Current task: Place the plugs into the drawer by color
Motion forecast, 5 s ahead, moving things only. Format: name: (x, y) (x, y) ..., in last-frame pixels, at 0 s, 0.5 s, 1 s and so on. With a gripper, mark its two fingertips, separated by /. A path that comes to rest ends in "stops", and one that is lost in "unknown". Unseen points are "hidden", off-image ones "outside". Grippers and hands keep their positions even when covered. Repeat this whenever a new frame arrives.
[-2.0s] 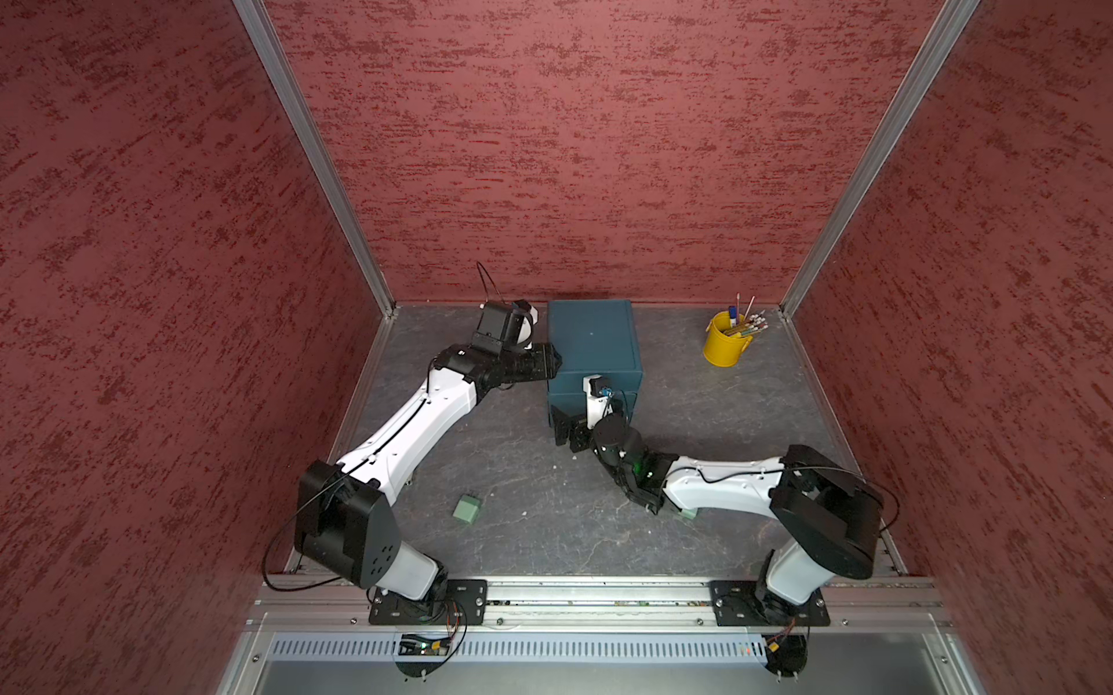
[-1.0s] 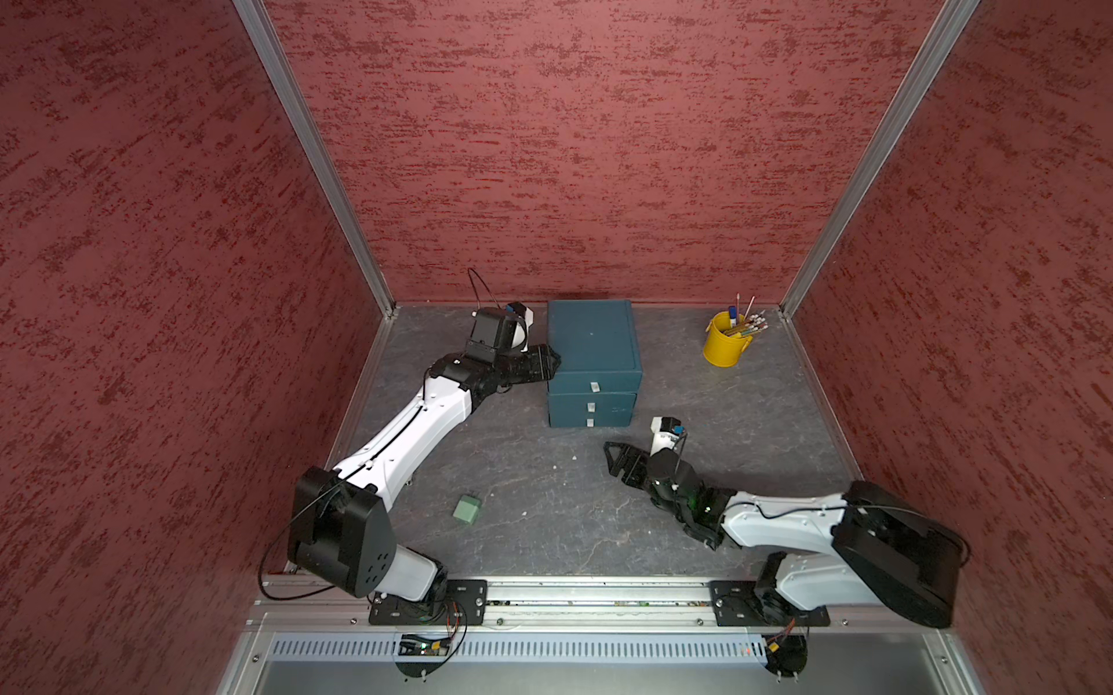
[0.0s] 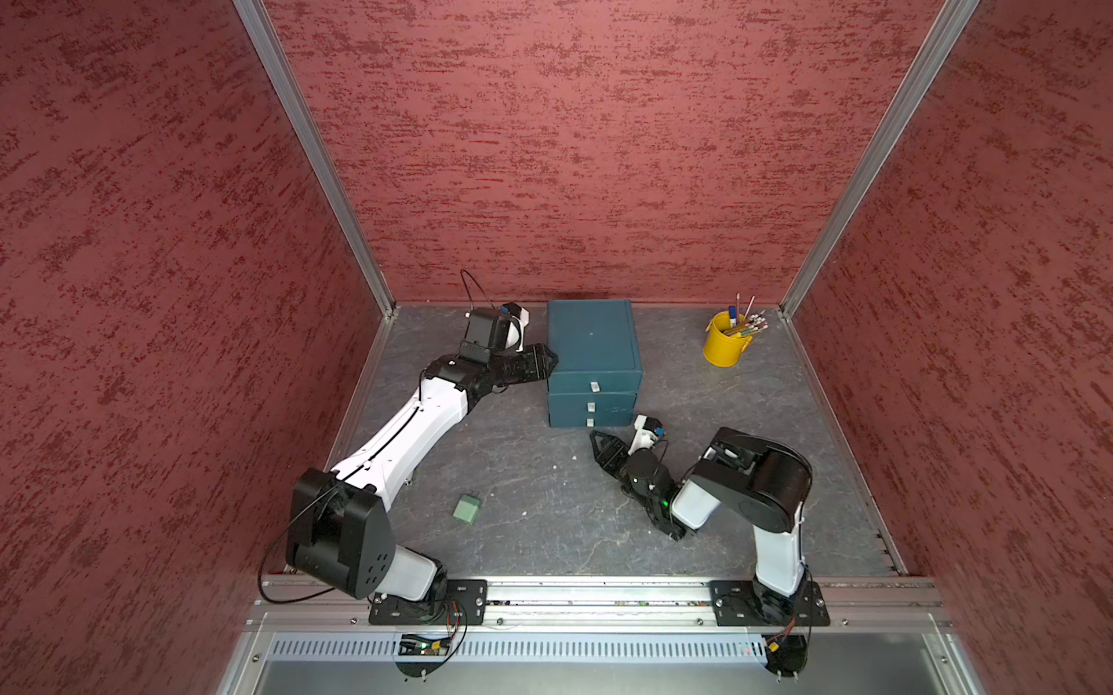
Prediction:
teal drawer: (591, 403) (591, 403) (591, 403) (591, 417) (593, 440) stops
robot's left gripper: (535, 363)/(556, 360) (535, 363)/(556, 360) (536, 363)/(556, 360) (536, 363)/(556, 360) (535, 363)/(556, 360) (534, 363)/(555, 360) (528, 354)/(552, 349) (470, 367)/(502, 358) (451, 485)/(482, 467) (455, 502)/(487, 479) (451, 507)/(482, 482)
robot's right gripper: (595, 431)/(604, 439) (591, 422)/(597, 428) (593, 421)/(593, 422) (595, 438)/(595, 438) (597, 469)/(597, 469) (596, 481)/(598, 482) (605, 467)/(648, 468) (675, 421)/(726, 430) (683, 421)/(731, 435) (672, 430)/(718, 443) (671, 431)/(717, 445)

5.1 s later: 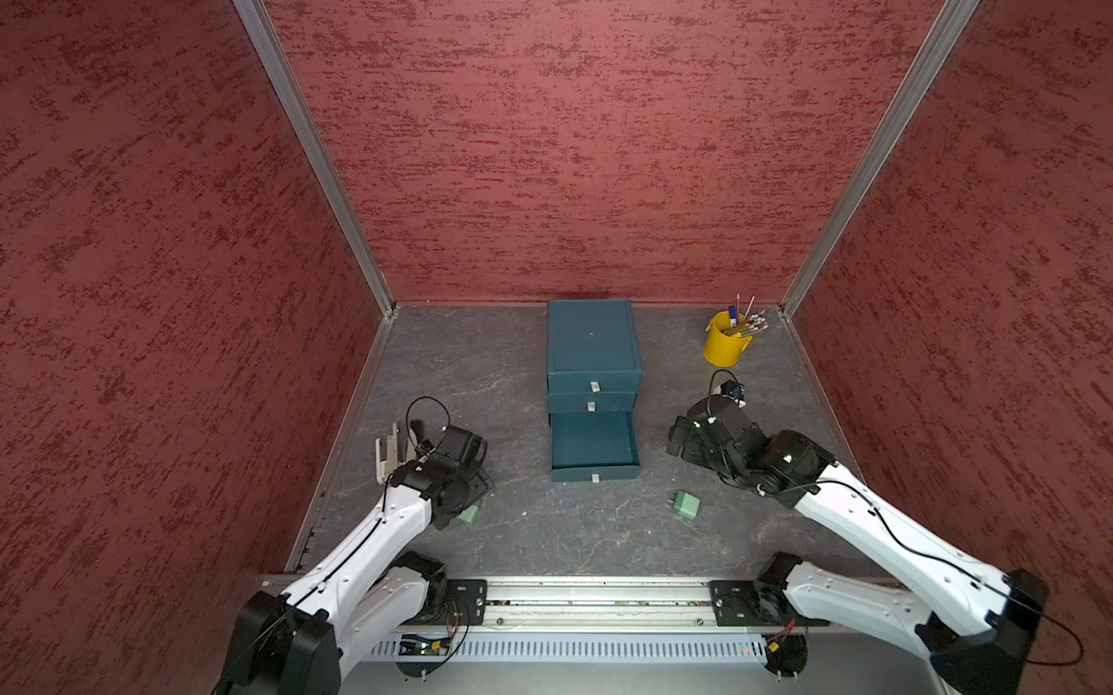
green plug: (466, 507) hidden hidden (482, 507) hidden hidden hidden (576, 453) stops
robot's left gripper: (450, 509)/(481, 484) (472, 515)/(503, 496) (473, 512)/(495, 496) (472, 505)/(489, 493) (515, 442)/(534, 435) (564, 443)/(583, 442) (569, 437)/(589, 436) (561, 432)/(593, 431) (525, 353)/(561, 350) (503, 326)/(537, 319) (527, 336)/(557, 331)
robot's right gripper: (671, 432)/(716, 445) (671, 433)/(714, 447) (672, 436)/(712, 449) (676, 437)/(713, 449) (680, 453)/(717, 467) (685, 453)/(723, 469) (688, 454)/(725, 470) (689, 459)/(728, 476) (685, 461)/(726, 477) (682, 465)/(722, 481) (679, 467)/(718, 481)

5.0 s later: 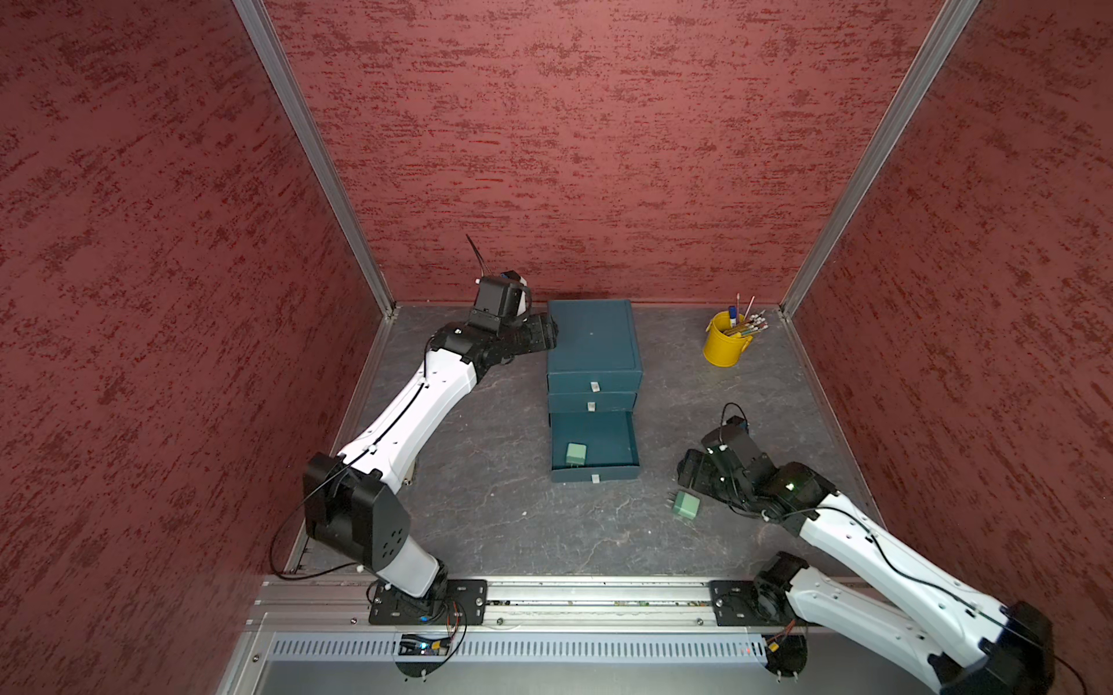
robot's left gripper: (526, 334)/(556, 328) (536, 352)/(561, 348) stops
robot's right gripper: (679, 467)/(719, 481) (679, 472)/(718, 486) (679, 479)/(717, 493) (678, 491)/(712, 504) (673, 496)/(702, 507) (676, 499)/(698, 507) (675, 482)/(696, 489) (637, 447)/(658, 450) (604, 430)/(624, 433) (596, 427)/(615, 430) (594, 427)/(613, 430)

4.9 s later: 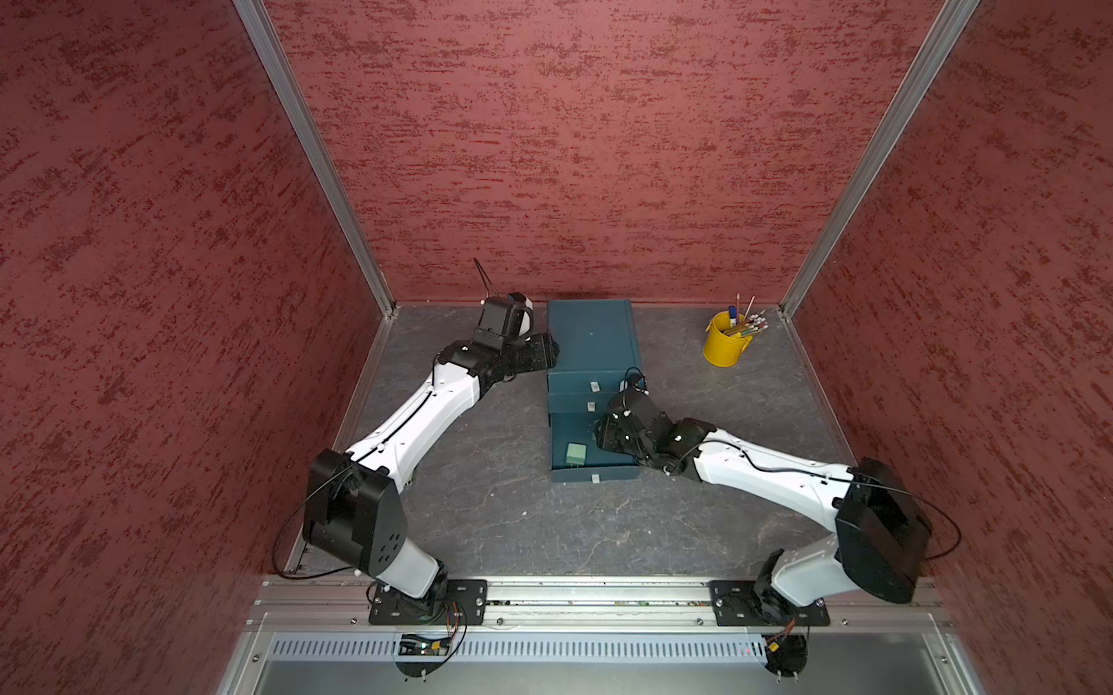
teal drawer: (595, 447) (595, 447) (595, 447) (595, 447) (595, 447) (595, 447) (595, 447) (595, 447) (593, 444) (588, 431) (586, 417)
green plug: (576, 453) (576, 453) (576, 453) (573, 455) (572, 455) (572, 455) (572, 455) (572, 455) (571, 451) (567, 436) (567, 417)
green plug: hidden hidden hidden hidden (605, 452) (605, 452) (605, 452) (605, 452) (604, 448) (600, 433) (598, 417)
robot's left gripper: (534, 353)/(557, 349) (534, 353)/(557, 350) (534, 353)/(557, 350) (533, 353)/(556, 350) (530, 355)/(555, 352) (541, 356)/(573, 355) (537, 366)/(573, 366) (537, 374)/(570, 373) stops
robot's right gripper: (595, 428)/(614, 431) (594, 433)/(613, 436) (595, 438)/(614, 441) (585, 440)/(614, 442) (605, 466)/(635, 463) (608, 473)/(642, 468) (590, 492)/(623, 483) (571, 492)/(606, 483) (565, 485)/(598, 476) (557, 469)/(590, 459) (554, 445)/(586, 434)

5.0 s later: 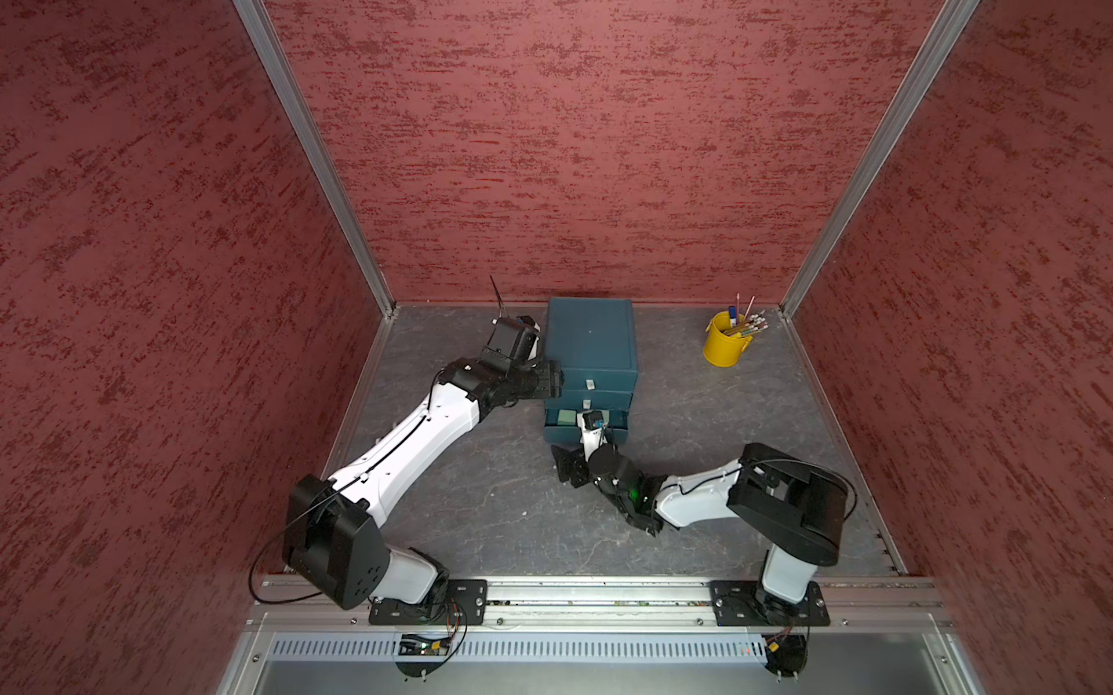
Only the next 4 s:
robot's left gripper: (531, 379)/(563, 378) (529, 384)/(560, 383) (529, 340)/(565, 338) (536, 358)/(567, 354) (538, 365)/(568, 362) (519, 355)/(562, 351) (416, 363)/(462, 353) (425, 397)/(466, 391) (431, 389)/(472, 384)
robot's right gripper: (554, 446)/(586, 434) (550, 424)/(583, 411) (555, 433)/(587, 420) (557, 441)/(590, 428) (557, 423)/(592, 410) (614, 396)/(661, 392) (772, 404)/(819, 430) (720, 405)/(762, 411) (715, 383)/(757, 388)

